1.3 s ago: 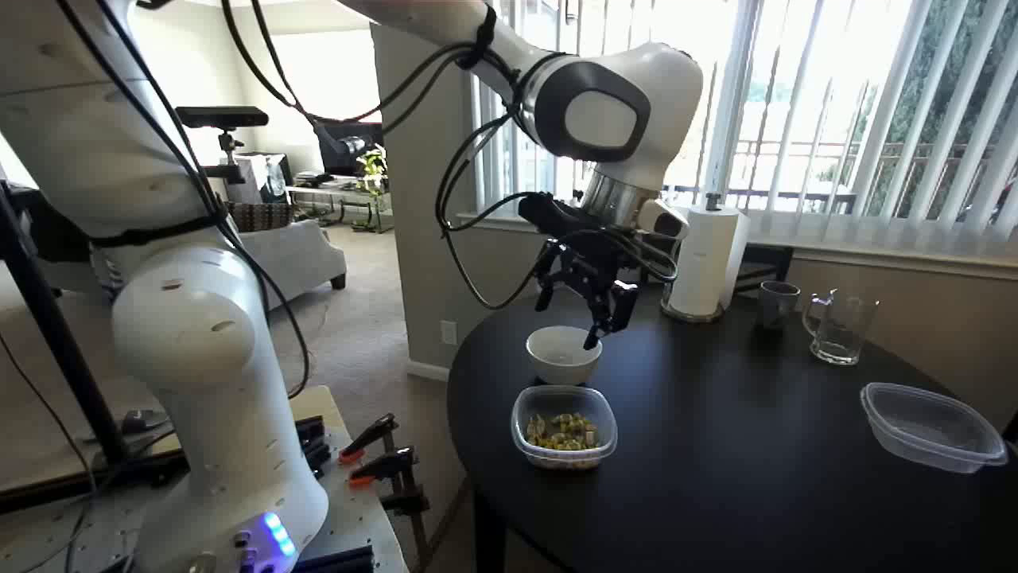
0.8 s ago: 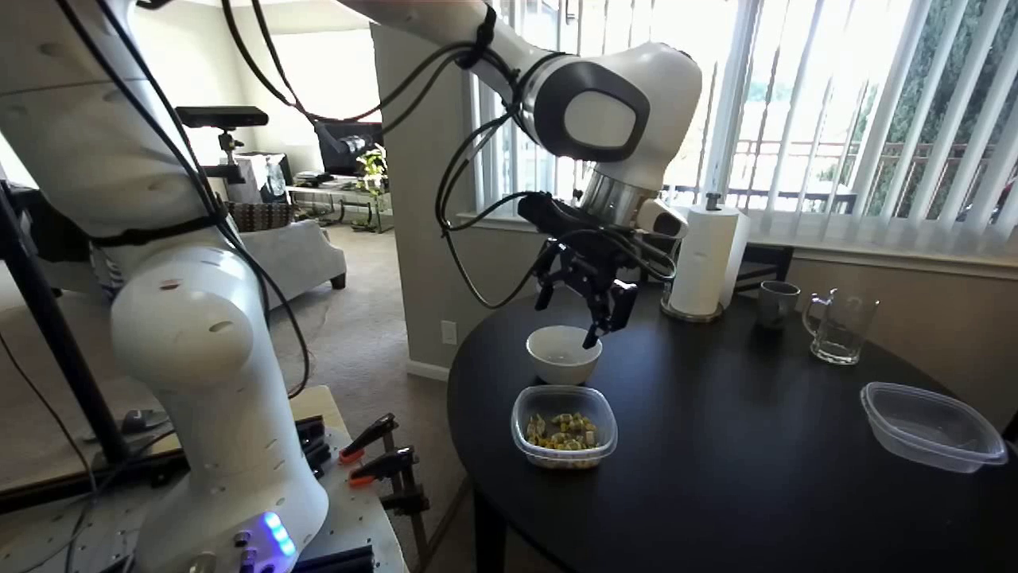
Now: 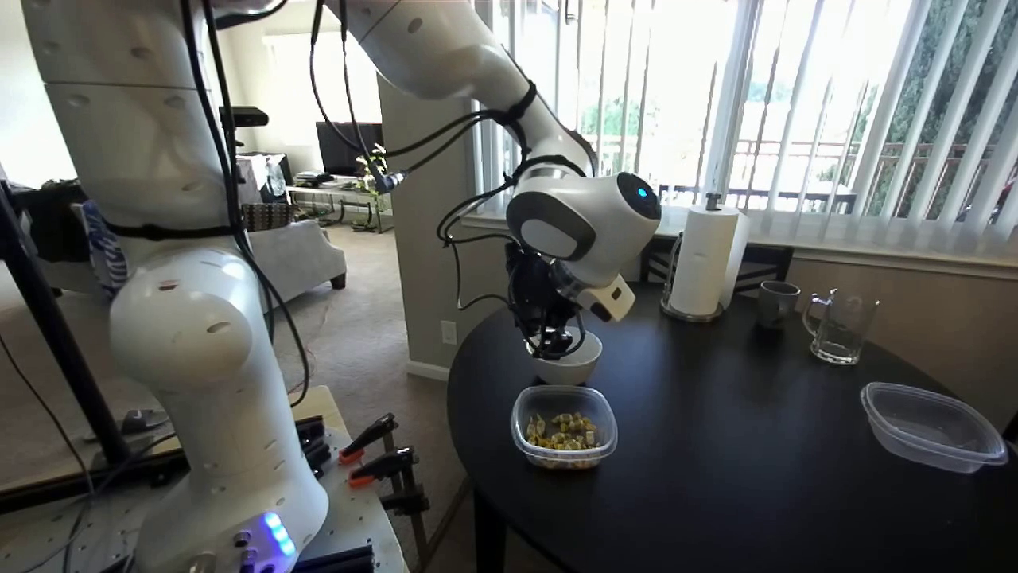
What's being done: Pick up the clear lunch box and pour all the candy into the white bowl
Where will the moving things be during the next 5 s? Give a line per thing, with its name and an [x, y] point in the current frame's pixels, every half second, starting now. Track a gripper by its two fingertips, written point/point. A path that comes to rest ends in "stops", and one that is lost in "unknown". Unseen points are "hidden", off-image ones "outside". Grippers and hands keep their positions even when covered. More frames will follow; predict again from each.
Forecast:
gripper: [536, 356]/[529, 314] [537, 347]/[535, 305] [548, 351]/[547, 310] [566, 385]/[569, 347] [539, 418]/[545, 385] [526, 404]/[529, 373] [531, 373]/[533, 344] [551, 385]/[554, 356] [553, 397]/[559, 367] [546, 415]/[555, 385] [551, 411]/[556, 391]

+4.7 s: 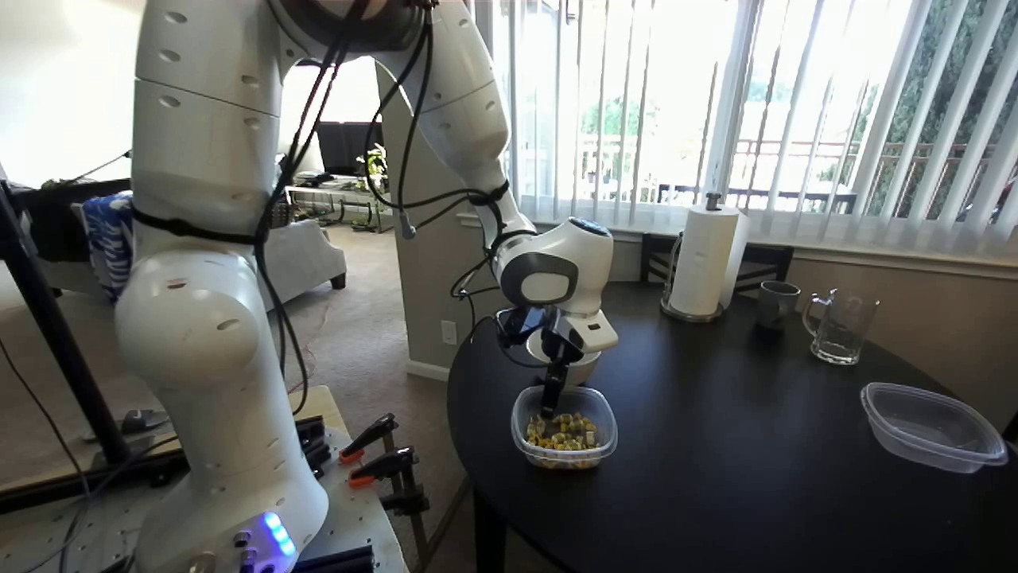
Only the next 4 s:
clear lunch box with candy: [563, 428] [558, 429] [552, 430] [558, 425] [556, 399] [561, 357] [567, 313] [570, 285] [569, 273]
gripper: [546, 417]/[554, 389] [553, 407]/[557, 392] [556, 403]/[558, 398] [568, 396]/[570, 392] [561, 362]/[562, 360] [547, 315]/[547, 313] [542, 275]/[541, 273] [564, 250]/[564, 248] [557, 244]/[556, 242]

